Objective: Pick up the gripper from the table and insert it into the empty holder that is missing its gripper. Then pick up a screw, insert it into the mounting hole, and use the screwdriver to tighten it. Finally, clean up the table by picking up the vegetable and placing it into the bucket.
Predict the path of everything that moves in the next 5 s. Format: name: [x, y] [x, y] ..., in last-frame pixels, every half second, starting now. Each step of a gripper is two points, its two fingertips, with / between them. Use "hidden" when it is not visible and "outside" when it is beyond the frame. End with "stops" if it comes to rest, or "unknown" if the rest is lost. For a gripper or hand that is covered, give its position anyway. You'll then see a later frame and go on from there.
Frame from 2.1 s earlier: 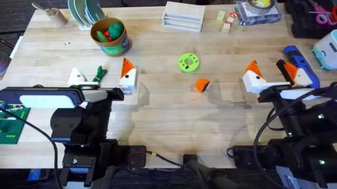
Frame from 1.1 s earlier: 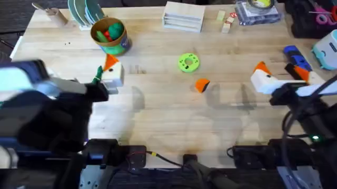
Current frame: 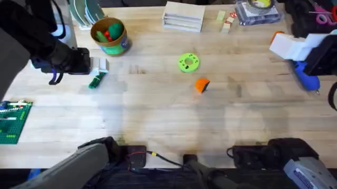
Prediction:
left gripper: [69, 66]/[103, 66] [57, 63]/[90, 63] [34, 34]/[100, 39] [17, 9]/[111, 21] [22, 3]/[124, 24] [49, 15]/[139, 38] [90, 39]/[156, 58] [109, 52]/[163, 68] [112, 58]/[163, 72] [116, 63]/[163, 76] [130, 68]/[172, 90]

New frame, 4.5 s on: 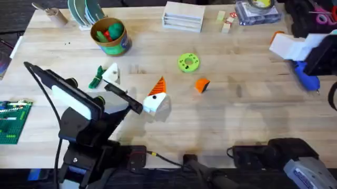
orange gripper finger: [202, 85] [202, 85] [202, 85] [202, 85] [202, 85] [202, 85] [202, 85] [202, 85] [202, 85] [200, 82] [190, 68]
left gripper: [116, 63]/[163, 76] [130, 68]/[172, 90] [144, 74]/[181, 104] [147, 75]/[183, 108] stops
right gripper: [280, 32]/[299, 38] [280, 32]/[299, 38] [280, 32]/[299, 38] [277, 36]/[296, 41] [262, 48]/[281, 50] [210, 81]/[227, 74] [196, 85]/[211, 77] [197, 90]/[210, 80] [197, 90]/[207, 81] [198, 83]/[202, 79] [188, 68]/[192, 67]

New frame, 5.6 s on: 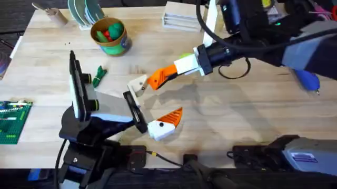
orange gripper finger: [156, 80] [154, 82] [153, 84] [153, 83] [151, 81] [147, 77] [139, 76] [135, 78] [135, 79] [141, 82] [154, 89]
left gripper: [146, 75]/[183, 107] [145, 74]/[182, 105] [146, 75]/[182, 106] [146, 74]/[182, 105] [144, 73]/[181, 103] [140, 71]/[178, 98] [133, 69]/[174, 90] [131, 69]/[172, 87] [133, 70]/[173, 90] [143, 75]/[176, 97] [167, 87]/[184, 115]
right gripper: [156, 77]/[160, 80] [156, 77]/[159, 81] [155, 79]/[158, 83] [155, 79]/[158, 82] [153, 75]/[157, 79] [149, 71]/[153, 76] [139, 71]/[144, 75] [133, 72]/[137, 77] [132, 73]/[136, 78] [135, 70]/[141, 76] [144, 62]/[153, 70]

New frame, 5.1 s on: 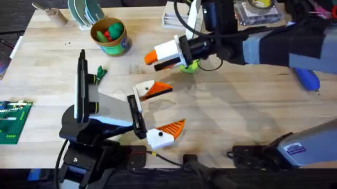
right gripper: [145, 61]/[155, 68] [173, 45]/[185, 50] [183, 54]/[195, 55] [181, 66]/[192, 62] [183, 68]/[192, 63] [184, 68]/[191, 64] [185, 68]/[189, 65] [186, 68]/[189, 66] [187, 62]/[190, 61] [185, 53]/[188, 52] [163, 59]/[165, 58]

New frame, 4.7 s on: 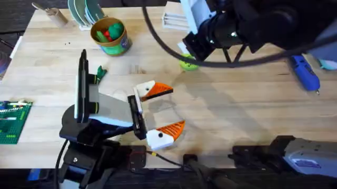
orange gripper finger: [157, 90] [157, 90] [157, 90] [157, 90] hidden hidden [160, 99] [164, 104] stops
small black screw: hidden hidden hidden hidden hidden hidden [150, 97] [152, 103] stops
left gripper: [173, 90]/[185, 120] [173, 90]/[185, 120] [173, 90]/[185, 120] [173, 91]/[185, 121] [173, 91]/[185, 121] [174, 93]/[184, 117] [176, 97]/[182, 112] [179, 104]/[179, 105] stops
right gripper: [184, 49]/[186, 48] [148, 65]/[151, 65] [145, 82]/[147, 82] [144, 86]/[147, 86] [142, 92]/[149, 87] [155, 75]/[166, 68] [180, 42]/[192, 37] [238, 17]/[252, 15] [299, 21]/[312, 20] [297, 48]/[313, 43] [284, 58]/[305, 51]

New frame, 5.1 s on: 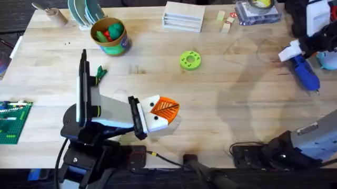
blue electric screwdriver: [302, 68] [302, 68] [301, 68] [300, 68] [301, 63] [319, 34] [295, 30] [261, 33] [226, 36] [176, 48] [155, 53]
right gripper: [282, 59]/[303, 52] [283, 63]/[307, 55] [285, 61]/[306, 57] [286, 60]/[305, 57] [290, 54]/[309, 55] [309, 16]/[328, 19] [288, 10]/[308, 10] [257, 14]/[278, 9] [225, 18]/[247, 7] [166, 43]/[189, 25] [142, 55]/[163, 35]

